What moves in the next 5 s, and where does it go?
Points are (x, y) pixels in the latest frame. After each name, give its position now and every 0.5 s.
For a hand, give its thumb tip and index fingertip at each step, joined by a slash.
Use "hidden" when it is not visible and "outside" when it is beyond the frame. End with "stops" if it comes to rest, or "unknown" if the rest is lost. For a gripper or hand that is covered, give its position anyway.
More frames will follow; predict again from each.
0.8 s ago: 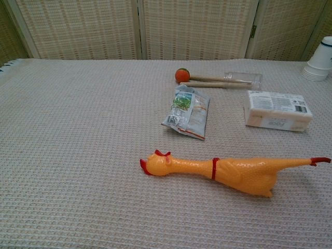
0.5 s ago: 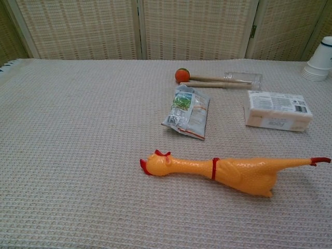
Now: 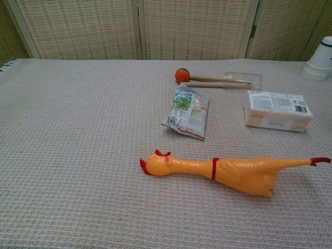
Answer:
peach and white tissue pack: (278, 110) (278, 110) (278, 110) (278, 110) (278, 111) (271, 107) (249, 96) (233, 95) (238, 108) (250, 107) (248, 106)
right robot hand: outside (269, 104)/(251, 67) (272, 109)/(255, 74) (269, 116)/(253, 83) (263, 119)/(249, 90) (254, 112)/(245, 86) (241, 92)/(237, 67) (236, 83)/(234, 61) (243, 102)/(239, 77) (259, 111)/(256, 77) (261, 104)/(251, 60)

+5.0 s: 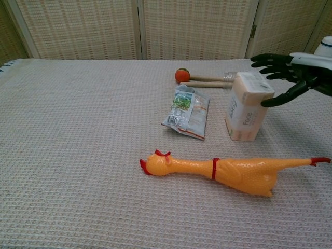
peach and white tissue pack: (248, 106) (248, 106) (247, 106) (247, 106) (245, 101) (235, 88) (234, 91) (243, 101) (254, 109) (263, 115) (266, 117)
right robot hand: (261, 104)/(251, 60) (274, 90)/(249, 45) (268, 101)/(239, 61) (263, 106)/(236, 71) (259, 98)/(238, 67) (248, 84)/(237, 54) (252, 91)/(247, 62) (265, 104)/(258, 75) (280, 116)/(267, 85) (294, 120)/(274, 86) (304, 117)/(280, 76)

